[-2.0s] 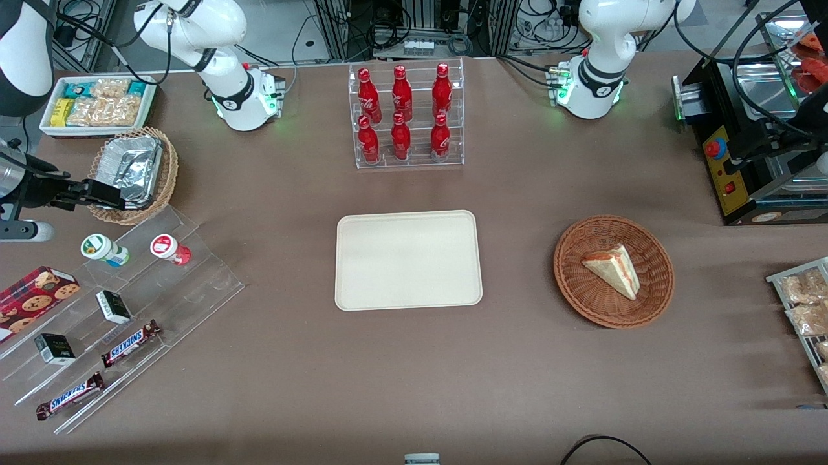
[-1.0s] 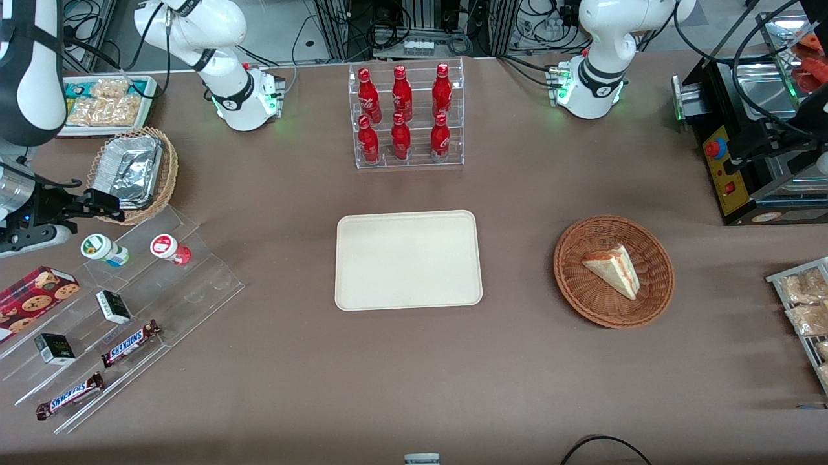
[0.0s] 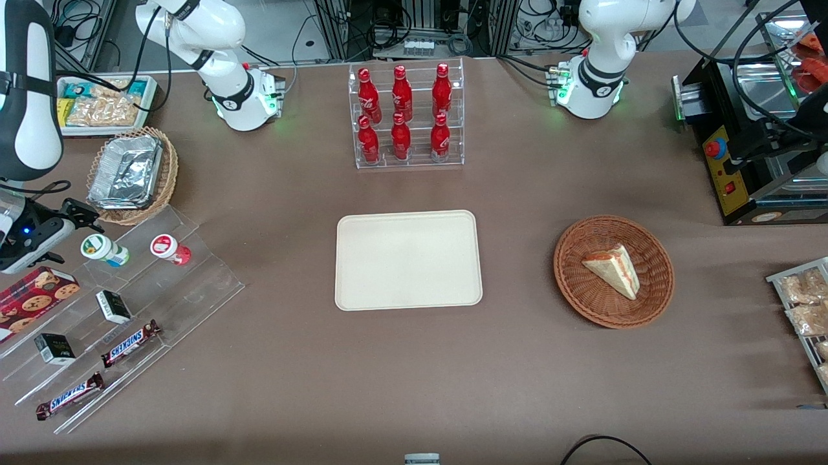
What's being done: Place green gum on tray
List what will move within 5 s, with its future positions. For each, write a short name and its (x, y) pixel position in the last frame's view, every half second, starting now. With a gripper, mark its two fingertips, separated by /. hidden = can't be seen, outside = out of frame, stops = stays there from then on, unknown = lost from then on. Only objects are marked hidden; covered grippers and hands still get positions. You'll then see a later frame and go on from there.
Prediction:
green and white gum bottle: (105, 251) (105, 251) (105, 251) (113, 251) (134, 251) (156, 252) (168, 252) hidden hidden hidden hidden
gripper: (63, 259)/(99, 231) (71, 261)/(106, 234) (77, 262)/(111, 236) (91, 258)/(112, 242) (90, 258)/(111, 242) (109, 259)/(131, 242) (195, 254)/(218, 240) (292, 244)/(316, 236) (359, 250)/(382, 247) (389, 260)/(411, 258) (392, 263)/(414, 261)

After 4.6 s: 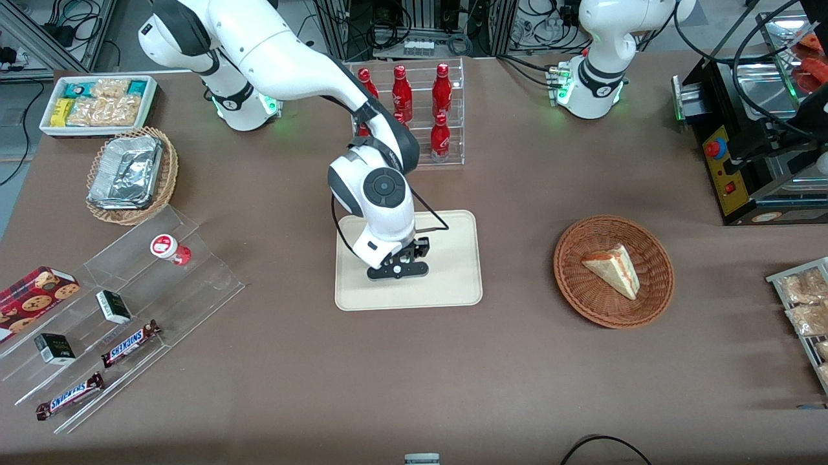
gripper: (390, 262)/(412, 260) (393, 262)/(414, 261) (393, 264)/(414, 263) (386, 264)/(420, 261) (389, 266)/(423, 262) (378, 256)/(414, 249) (343, 230)/(382, 219) (293, 232)/(334, 218) (228, 238)/(271, 227) (151, 241)/(194, 231) (94, 217)/(139, 208)

